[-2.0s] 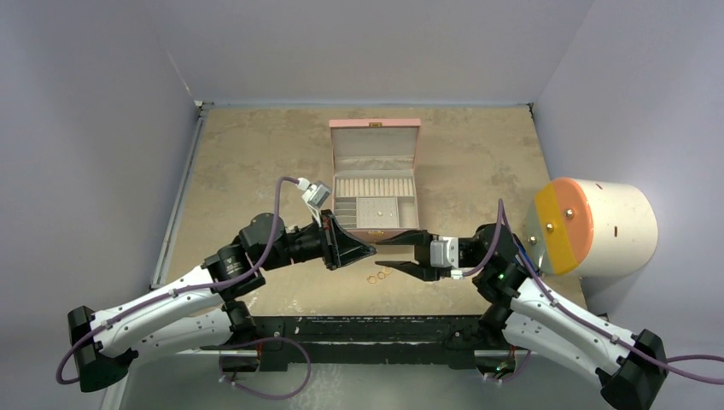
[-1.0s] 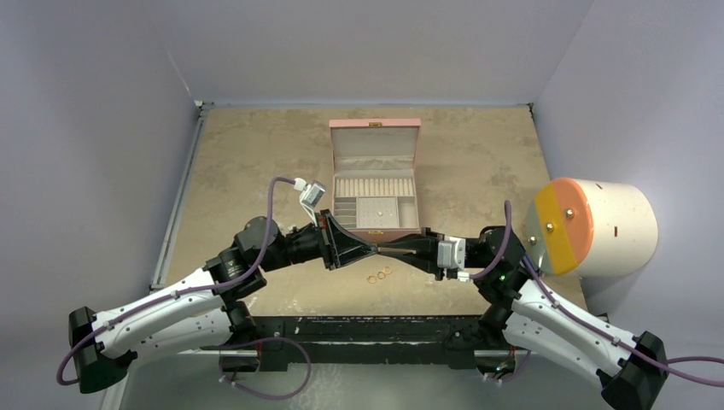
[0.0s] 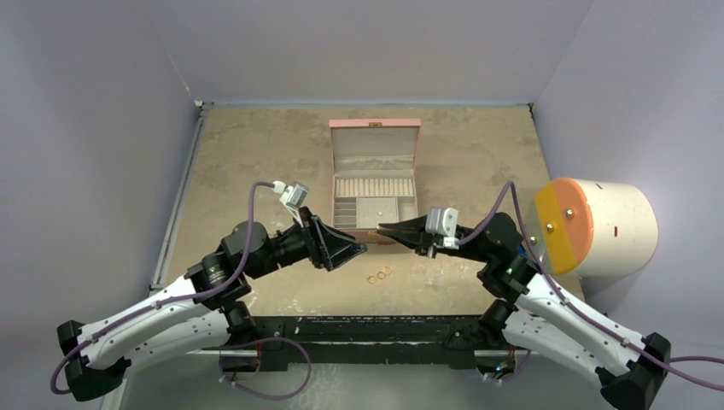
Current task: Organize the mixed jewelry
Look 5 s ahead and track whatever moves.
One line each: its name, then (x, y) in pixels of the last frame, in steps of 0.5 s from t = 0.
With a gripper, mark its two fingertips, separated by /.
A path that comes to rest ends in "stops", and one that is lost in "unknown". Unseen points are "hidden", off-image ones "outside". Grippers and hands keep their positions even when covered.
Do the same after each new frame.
robot's left gripper: (355, 238)/(365, 245) (322, 217)/(340, 225) (309, 211)/(331, 220) (300, 211)/(323, 220) stops
robot's right gripper: (377, 227)/(377, 227) (377, 213)/(377, 213) stops

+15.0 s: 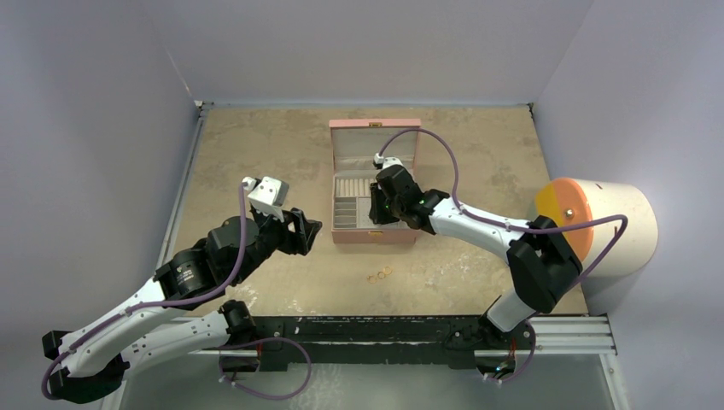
robot's right gripper: (372, 215)/(377, 213) (373, 213)/(380, 212) (380, 202)/(390, 200) (383, 239)/(391, 235) (367, 277)/(377, 276) (358, 275)/(365, 275) (365, 276)/(372, 277) (366, 277)/(371, 278) (367, 275)/(371, 276) (370, 274)/(370, 274) (366, 267)/(366, 267)

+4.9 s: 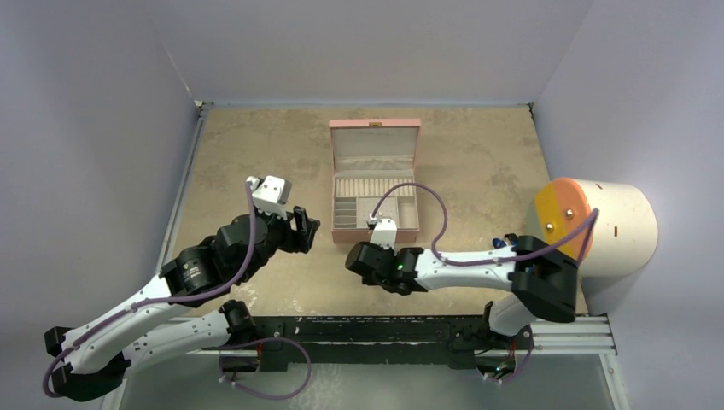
gold ring: hidden hidden (351, 258) (345, 258) (346, 256) (347, 252) (343, 245) (336, 232) (339, 224) (343, 222) (339, 217)
robot's left gripper: (294, 213)/(319, 221) (296, 214)/(320, 221) (318, 226)/(339, 234) (338, 243)/(348, 248) (343, 247)/(350, 250) (349, 250)/(350, 250) (348, 247)/(349, 247) (332, 225)/(333, 225) (340, 216)/(340, 216) stops
robot's right gripper: (368, 270)/(368, 270) (358, 256)/(358, 256) (349, 267)/(349, 267) (346, 264)/(346, 264) (347, 262)/(347, 262) (347, 259)/(347, 259) (350, 259)/(349, 254) (356, 247)/(360, 229) (348, 236)/(353, 221) (352, 244)/(351, 232) (362, 220)/(360, 207)

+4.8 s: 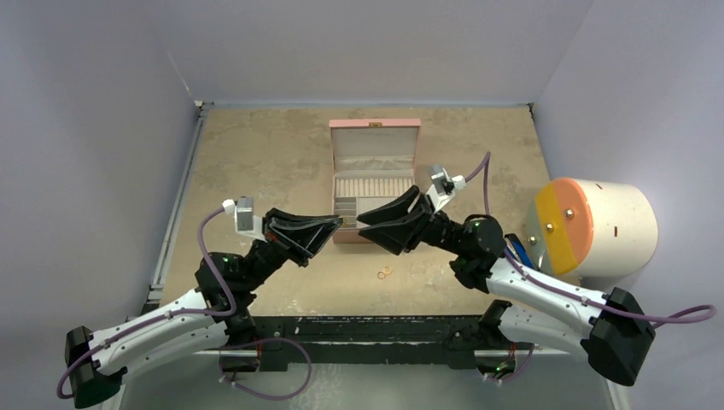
gold ring: (340, 220) (336, 212) (337, 210) (338, 209) (337, 208) (337, 207) (338, 203) (339, 198) hidden hidden hidden
robot's left gripper: (341, 217)/(341, 218) (336, 209)/(336, 210) (336, 205)/(336, 206) (335, 206)/(335, 207) (334, 205)/(334, 207) (334, 205)/(334, 206) (335, 205)/(335, 207) (320, 195)/(325, 207) (277, 185)/(294, 183) (267, 190)/(294, 189) (269, 199)/(296, 200)
robot's right gripper: (360, 229)/(358, 217) (354, 213)/(352, 202) (344, 214)/(341, 203) (341, 213)/(339, 205) (341, 211)/(340, 205) (339, 212)/(338, 207) (340, 209)/(340, 209) (343, 197)/(343, 197) (360, 177)/(361, 177) (385, 178)/(385, 178) (389, 185)/(389, 185)

